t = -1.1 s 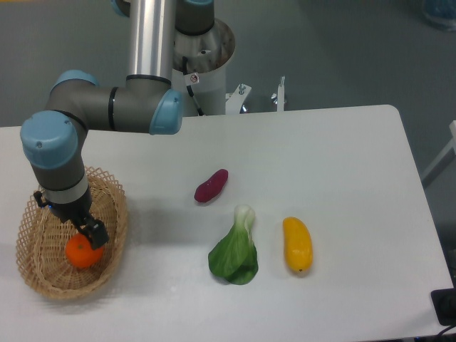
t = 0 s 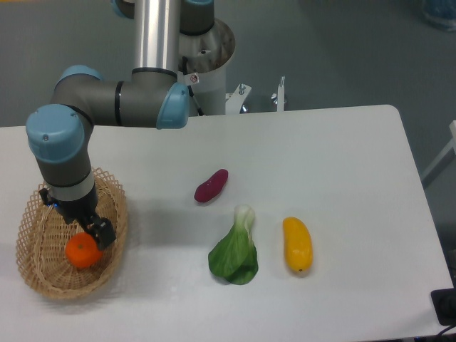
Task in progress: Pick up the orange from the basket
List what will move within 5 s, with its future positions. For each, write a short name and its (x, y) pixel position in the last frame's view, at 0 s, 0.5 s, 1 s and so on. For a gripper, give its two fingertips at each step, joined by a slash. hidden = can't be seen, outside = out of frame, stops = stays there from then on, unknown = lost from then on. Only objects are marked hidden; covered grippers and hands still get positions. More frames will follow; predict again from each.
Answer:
orange: (83, 251) (83, 251) (83, 251) (83, 251) (85, 252) (87, 254) (86, 253) (84, 252) (131, 242) (190, 231) (209, 228)
gripper: (101, 246)/(71, 222) (101, 248)/(69, 226) (96, 253)/(66, 230) (98, 259)/(68, 237) (97, 261)/(70, 240) (96, 261)/(74, 244) (94, 260)/(74, 245) (85, 257)/(64, 241) (137, 248)/(112, 232) (208, 237)/(184, 219) (222, 234)/(197, 215)

